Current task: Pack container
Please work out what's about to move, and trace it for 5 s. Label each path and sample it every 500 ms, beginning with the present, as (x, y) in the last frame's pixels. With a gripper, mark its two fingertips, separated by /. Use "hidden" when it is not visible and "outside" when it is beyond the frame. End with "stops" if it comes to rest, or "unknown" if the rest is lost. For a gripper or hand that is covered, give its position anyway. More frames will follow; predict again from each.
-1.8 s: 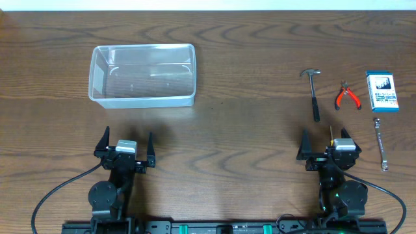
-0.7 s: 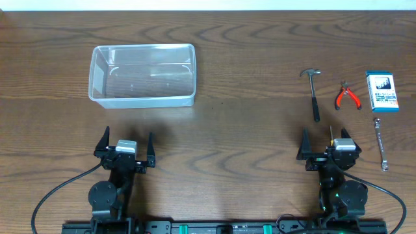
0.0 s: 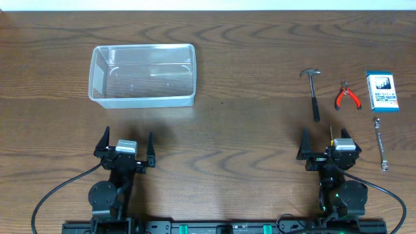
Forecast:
robot's left gripper: (114, 128)/(150, 133) (114, 128)/(150, 133) (114, 129)/(150, 133) (114, 129)/(149, 133) (114, 129)/(149, 133) (114, 129)/(150, 133) (107, 125)/(145, 130) (71, 79)/(115, 87) (52, 92)/(92, 89) (44, 71)/(83, 68) (40, 52)/(79, 49)
robot's right gripper: (304, 130)/(341, 129) (304, 128)/(335, 130) (296, 133)/(325, 122) (303, 145)/(339, 141) (297, 146)/(333, 143) (294, 119)/(329, 108) (290, 56)/(324, 50) (262, 66)/(295, 57) (237, 75)/(268, 65) (215, 78)/(241, 65) (204, 78)/(229, 64)

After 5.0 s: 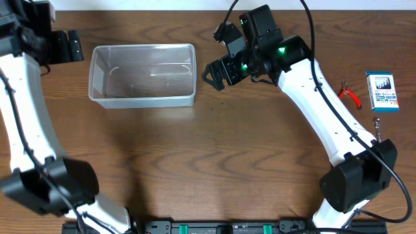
robot's left gripper: (40, 52)/(79, 49) (56, 59)/(89, 57) (74, 59)/(75, 59) (68, 60)/(68, 60) (69, 71)/(70, 71) (69, 73)/(70, 73) (69, 72)/(70, 72) (69, 72)/(70, 72) (70, 71)/(71, 71) (72, 70)/(73, 70) (77, 72)/(77, 72)
robot's right gripper: (204, 78)/(229, 64) (203, 85)/(227, 71) (203, 91)/(227, 78) (203, 92)/(227, 80) (211, 94)/(228, 86) (222, 80)/(222, 80) (222, 81)/(222, 81) (214, 79)/(214, 79) (209, 75)/(209, 75) (209, 76)/(209, 76) (208, 78)/(208, 78)

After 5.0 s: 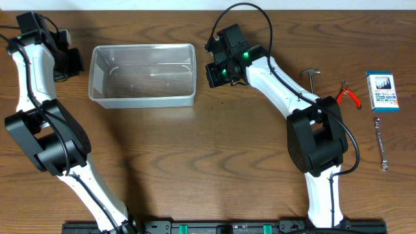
clear plastic container: (143, 76) (143, 76) (143, 76) (143, 76) (145, 76) (147, 75) (147, 74) (152, 75) (161, 75) (169, 75) (174, 74)
robot's left gripper: (77, 72)/(77, 72) (81, 76)/(82, 76) (84, 78)/(84, 78) (88, 79)/(88, 79) (90, 81)/(91, 81) (94, 80)/(95, 80) (94, 81)/(94, 81) (97, 82)/(98, 82) (108, 81)/(109, 81) (117, 85)/(117, 84) (121, 87)/(121, 87)
robot's right gripper: (208, 78)/(208, 78) (205, 76)/(205, 76) (203, 76)/(203, 76) (203, 77)/(203, 77) (201, 77)/(201, 77) (201, 76)/(201, 76) (199, 73)/(199, 73) (203, 75)/(203, 75) (212, 76)/(212, 76) (220, 75)/(220, 75) (225, 69)/(225, 69)

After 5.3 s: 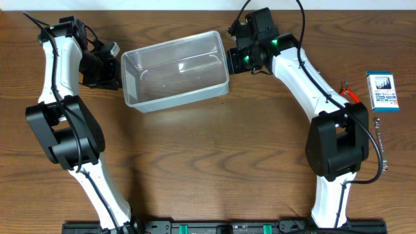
clear plastic container: (175, 72) (178, 73) (182, 75) (183, 79) (184, 83) (191, 87) (193, 88) (193, 87) (196, 87) (215, 89) (220, 89)
robot's left gripper: (121, 86)/(122, 86) (123, 86)/(123, 86) (127, 89)/(127, 89) (133, 93)/(133, 93) (133, 96)/(134, 96) (139, 98)/(140, 98) (147, 100)/(148, 100) (145, 89)/(145, 89) (143, 85)/(143, 85) (166, 85)/(166, 85) (139, 74)/(139, 74)
robot's right gripper: (226, 64)/(226, 64) (228, 70)/(228, 70) (233, 72)/(233, 72) (235, 76)/(235, 76) (236, 80)/(236, 80) (238, 80)/(238, 80) (239, 80)/(239, 80) (240, 76)/(240, 76) (240, 76)/(240, 76) (240, 76)/(240, 76) (249, 80)/(249, 80)

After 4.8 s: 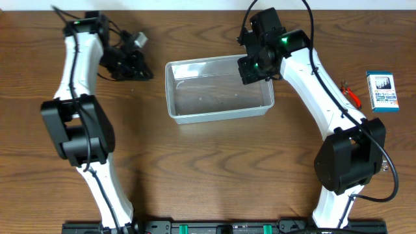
robot's left gripper: (150, 76)/(150, 76) (131, 75)/(131, 75) (130, 78)/(130, 78) (130, 78)/(130, 78) (130, 78)/(130, 78) (130, 79)/(131, 79) (130, 79)/(131, 79) (130, 79)/(131, 79) (130, 79)/(131, 79) (130, 79)/(131, 79) (124, 78)/(125, 78)
robot's right gripper: (245, 75)/(245, 75) (254, 92)/(254, 92) (255, 105)/(255, 105) (256, 109)/(256, 109) (258, 109)/(258, 109) (253, 100)/(253, 100) (255, 106)/(255, 106) (256, 111)/(256, 111) (257, 113)/(257, 113) (254, 107)/(254, 107) (253, 78)/(253, 78)

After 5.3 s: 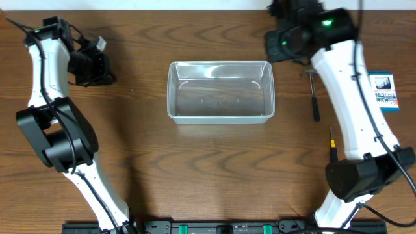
robot's left gripper: (113, 81)/(114, 80) (97, 84)/(115, 78) stops
robot's right gripper: (279, 49)/(279, 49) (329, 53)/(371, 57) (350, 53)/(393, 61) (338, 72)/(378, 77) (320, 78)/(355, 76) (316, 78)/(350, 72) (314, 73)/(347, 67) (310, 79)/(342, 78) (304, 87)/(334, 87) (301, 90)/(330, 89) (300, 85)/(328, 85)

